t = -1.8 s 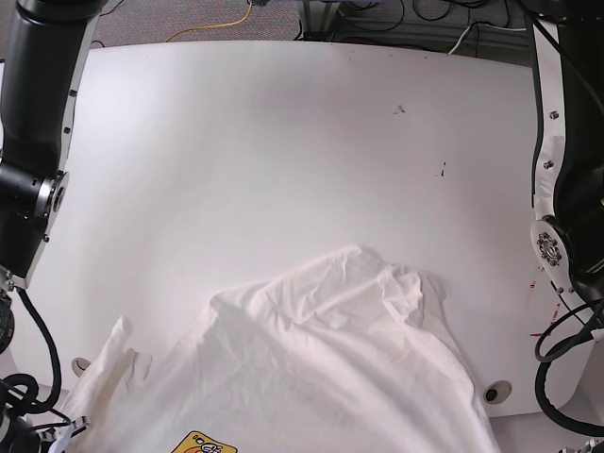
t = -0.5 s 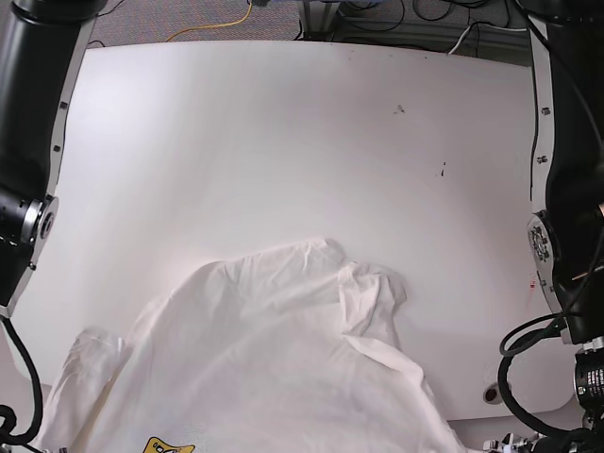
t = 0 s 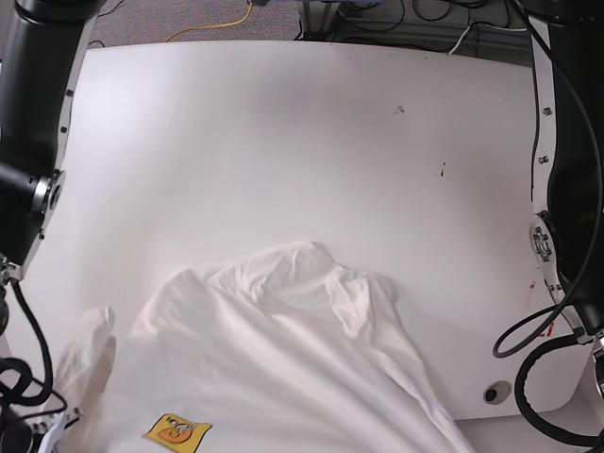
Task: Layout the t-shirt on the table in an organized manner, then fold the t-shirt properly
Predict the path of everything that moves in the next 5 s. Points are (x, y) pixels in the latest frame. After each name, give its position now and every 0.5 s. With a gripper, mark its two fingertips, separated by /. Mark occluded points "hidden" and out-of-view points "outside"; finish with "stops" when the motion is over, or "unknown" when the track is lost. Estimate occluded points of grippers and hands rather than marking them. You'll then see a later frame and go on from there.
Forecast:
white printed t-shirt: (261, 370) (326, 368) (313, 338) (300, 308) (288, 277) (308, 260) (310, 253) (324, 241) stops
robot's left gripper: outside outside outside (454, 413)/(452, 411) (422, 315)/(421, 313) (398, 243)/(396, 242) (396, 223)/(389, 217) (434, 231)/(408, 208) (542, 268)/(514, 261) (548, 262)/(525, 261) (528, 248)/(507, 250)
robot's right gripper: outside (86, 445)/(85, 445) (97, 417)/(96, 418) (123, 373)/(121, 375) (117, 316)/(115, 317) (125, 280)/(124, 281) (128, 278)/(127, 279) (132, 279)/(131, 280) stops

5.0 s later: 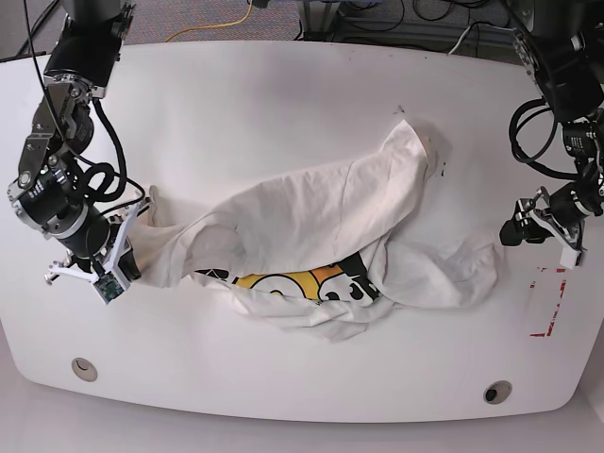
white printed t-shirt: (325, 241) (325, 241) (325, 241) (325, 241) (325, 241) (325, 242) (314, 297) (315, 361) (316, 408) (302, 390) (302, 344)
robot's left gripper: (528, 248)/(507, 250) (525, 241)/(505, 247) (500, 249)/(481, 256) (477, 257)/(458, 262) (480, 259)/(475, 262) (487, 266)/(487, 267) (544, 350)/(543, 350) outside outside outside outside
robot's right gripper: (134, 279)/(132, 280) (133, 280)/(132, 281) (132, 286)/(130, 287) (131, 287)/(129, 288) (131, 287)/(130, 288) (131, 288)/(129, 289) (85, 351)/(84, 352) (61, 443)/(59, 443) outside outside (48, 412)/(47, 413)

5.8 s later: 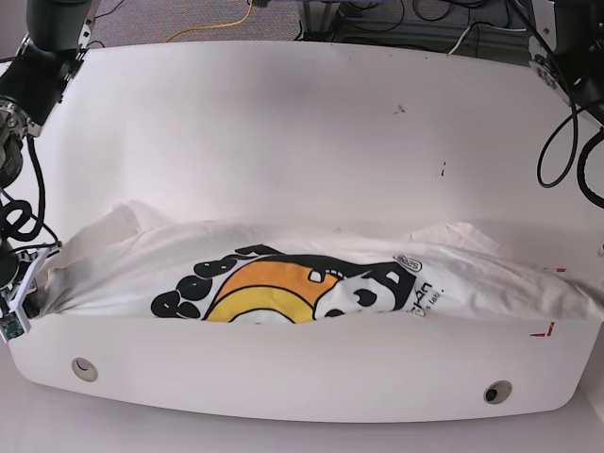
white printed t-shirt: (302, 272) (288, 236) (300, 238) (302, 257) (311, 267) (320, 291) (322, 316) (320, 333) (312, 341) (310, 327) (317, 309)
robot's left gripper: outside outside (575, 317)/(574, 317) (549, 330)/(548, 330) (575, 320)/(575, 320) (585, 332)/(584, 332) outside outside outside outside outside
robot's right gripper: (34, 315)/(32, 315) (14, 275)/(13, 276) (52, 317)/(51, 318) (84, 331)/(82, 331) (100, 354)/(99, 354) (105, 371)/(104, 371) (89, 385)/(88, 386) (65, 395)/(64, 396) (7, 446)/(6, 447) outside (53, 390)/(51, 391)

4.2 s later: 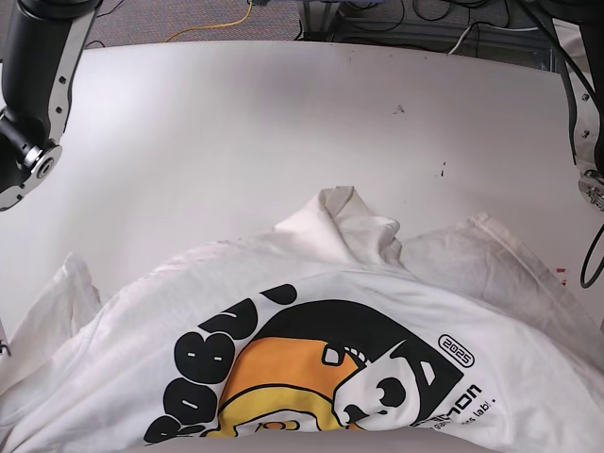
white printed t-shirt: (308, 347) (311, 314) (320, 306) (328, 297) (341, 292) (354, 286) (356, 284) stops
robot's left gripper: outside outside outside (588, 368)/(587, 368) (590, 361)/(590, 361) (590, 360)/(589, 360) (587, 351)/(586, 351) (584, 346)/(583, 346) (583, 342)/(582, 342) stops
robot's right gripper: outside (15, 410)/(13, 411) (74, 382)/(72, 383) (119, 383)/(117, 383) (152, 389)/(135, 393) (170, 364)/(123, 375) (179, 302)/(133, 307) (227, 263)/(186, 264) (247, 252)/(213, 245) (256, 268)/(226, 261) (259, 272)/(237, 262)

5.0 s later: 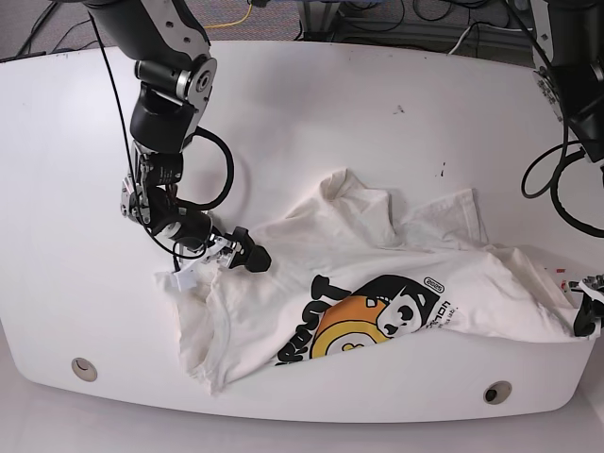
white printed t-shirt: (353, 281) (354, 276) (354, 270) (358, 283) (344, 328) (322, 374) (347, 390) (369, 384) (347, 379) (306, 379) (287, 380)
robot's left gripper: (581, 340)/(580, 340) (581, 340)/(580, 340) (581, 340)/(580, 340) (547, 395)/(546, 394) outside outside outside outside outside outside outside
robot's right gripper: (259, 272)/(237, 262) (250, 272)/(243, 269) (231, 276)/(230, 275) (175, 322)/(174, 322) (110, 441)/(109, 441) outside outside outside outside outside outside

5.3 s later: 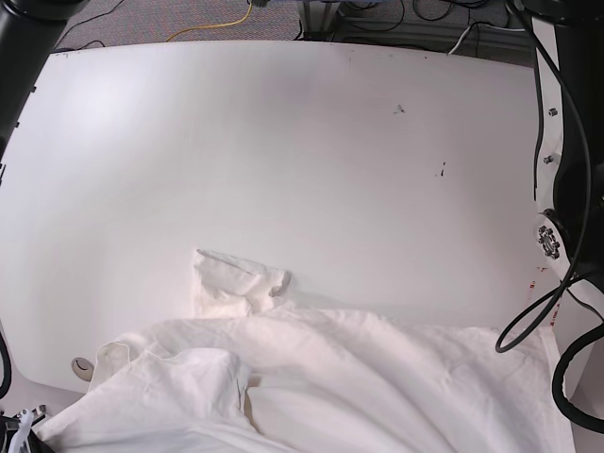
white printed t-shirt: (311, 381) (318, 373) (298, 372) (259, 376) (241, 372) (251, 328) (267, 282) (283, 246) (289, 222) (293, 207) (294, 196)
robot's left gripper: outside outside outside outside (557, 418)/(556, 418) (544, 374)/(543, 374) (520, 327)/(519, 326) (506, 265)/(505, 265) (519, 208)/(518, 207) (528, 177)/(527, 177) (531, 170)/(530, 169)
robot's right gripper: outside outside outside outside outside outside (19, 331)/(18, 331) (52, 251)/(51, 252) (84, 188)/(83, 188) (88, 145)/(87, 146) (103, 127)/(102, 127)

